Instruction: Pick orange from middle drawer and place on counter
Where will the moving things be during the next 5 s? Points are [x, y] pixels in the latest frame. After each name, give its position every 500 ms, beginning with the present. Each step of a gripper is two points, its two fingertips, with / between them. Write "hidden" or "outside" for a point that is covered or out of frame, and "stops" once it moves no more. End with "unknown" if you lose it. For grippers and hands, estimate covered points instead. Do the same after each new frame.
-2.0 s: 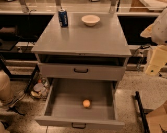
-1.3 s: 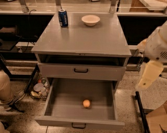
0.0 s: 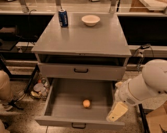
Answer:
orange: [86, 104] [86, 104] [86, 104] [86, 104] [86, 104] [86, 104] [86, 104] [86, 104] [86, 104] [87, 104] [90, 99]
robot gripper: [108, 120]/[116, 85] [100, 123]/[110, 94] [94, 124]/[105, 100] [89, 122]/[101, 101] [86, 118]/[98, 97] [83, 114]/[95, 94] [81, 110]/[92, 91] [81, 109]/[90, 94] [81, 108]/[88, 97] [81, 106]/[86, 99] [85, 101]/[89, 94]

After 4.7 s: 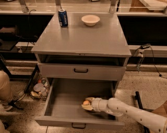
orange: [87, 104] [91, 97] [95, 92] [97, 90] [101, 82] [105, 69] [107, 62] [109, 57] [114, 43] [114, 37] [112, 35]
robot gripper: [82, 106]/[86, 99] [87, 99]/[90, 92] [91, 95]/[93, 87] [93, 94]/[95, 85] [96, 86]/[98, 77] [100, 73]/[102, 63] [102, 67]/[103, 56] [104, 62]/[106, 51] [109, 48]/[111, 37] [109, 40]/[111, 31] [107, 37]/[109, 29]

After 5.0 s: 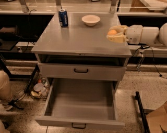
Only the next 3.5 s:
orange: [112, 35] [108, 34] [103, 34] [101, 35] [99, 36] stops
robot gripper: [107, 37]/[109, 29] [103, 37]/[105, 29] [98, 36]/[100, 29] [97, 37]/[99, 31] [95, 38]/[97, 32] [95, 39]/[98, 31] [98, 41]/[103, 26] [101, 43]/[108, 23]

